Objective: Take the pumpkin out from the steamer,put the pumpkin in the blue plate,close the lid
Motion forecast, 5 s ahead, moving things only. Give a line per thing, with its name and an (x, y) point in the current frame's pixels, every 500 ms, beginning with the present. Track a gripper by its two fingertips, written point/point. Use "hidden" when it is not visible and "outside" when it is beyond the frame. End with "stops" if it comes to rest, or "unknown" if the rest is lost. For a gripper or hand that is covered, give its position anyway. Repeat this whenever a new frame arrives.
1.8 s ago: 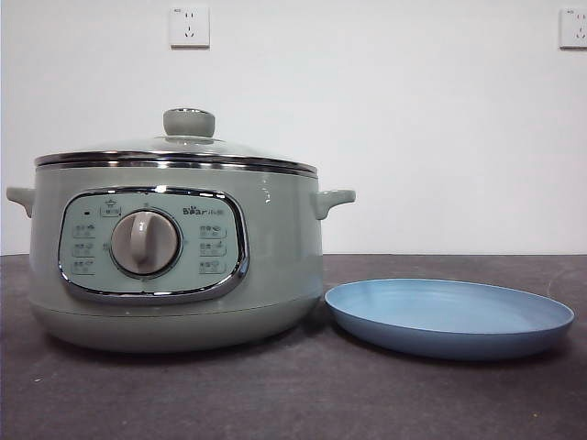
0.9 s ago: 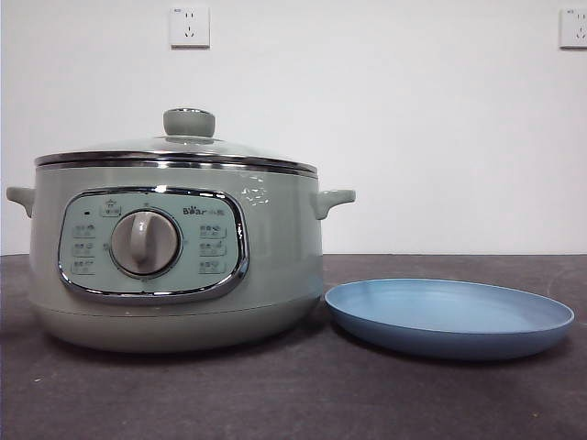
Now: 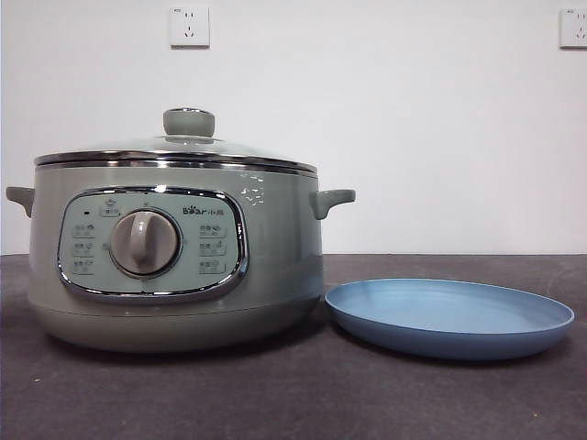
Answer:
glass steamer lid with knob: (178, 148) (178, 148) (178, 148) (178, 148) (178, 148) (177, 140) (134, 52) hidden hidden hidden hidden
left gripper: outside (60, 28)/(103, 0) (137, 71)/(190, 38) (171, 124)/(228, 104) (172, 136)/(219, 126) (169, 124)/(212, 117) outside outside outside outside outside
right gripper: outside (581, 3)/(582, 6) (582, 18)/(584, 22) (582, 23)/(584, 26) (582, 23)/(584, 27) (580, 22)/(581, 28) (487, 8)/(507, 34) (300, 9)/(361, 72) (166, 129)/(249, 155) (160, 223)/(229, 232) (299, 61)/(375, 52)

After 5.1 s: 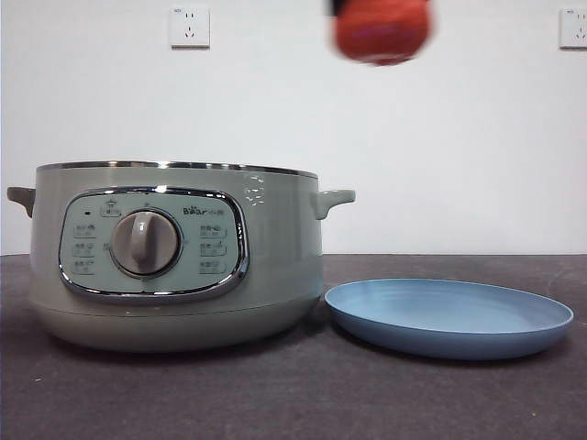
glass steamer lid with knob: hidden hidden hidden hidden hidden (125, 58) (158, 104) (175, 139) (179, 149) stops
orange pumpkin with green stem: (382, 24) (436, 172) (458, 268) (454, 293) stops
left gripper: outside outside outside outside outside outside (154, 80)/(196, 74) (172, 120)/(212, 115) (175, 136)/(215, 130) (174, 136)/(216, 128) (146, 90)/(195, 78)
right gripper: (335, 15)/(413, 0) (388, 170)/(464, 154) (410, 268)/(485, 253) (401, 272)/(481, 264) (422, 156)/(497, 164) (518, 0)/(537, 16) outside outside outside outside outside

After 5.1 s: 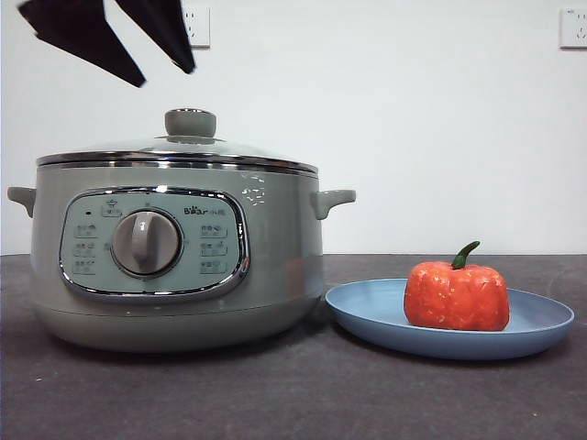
left gripper: (142, 83)/(192, 71) (94, 19)/(112, 9) outside outside outside outside outside outside outside outside outside

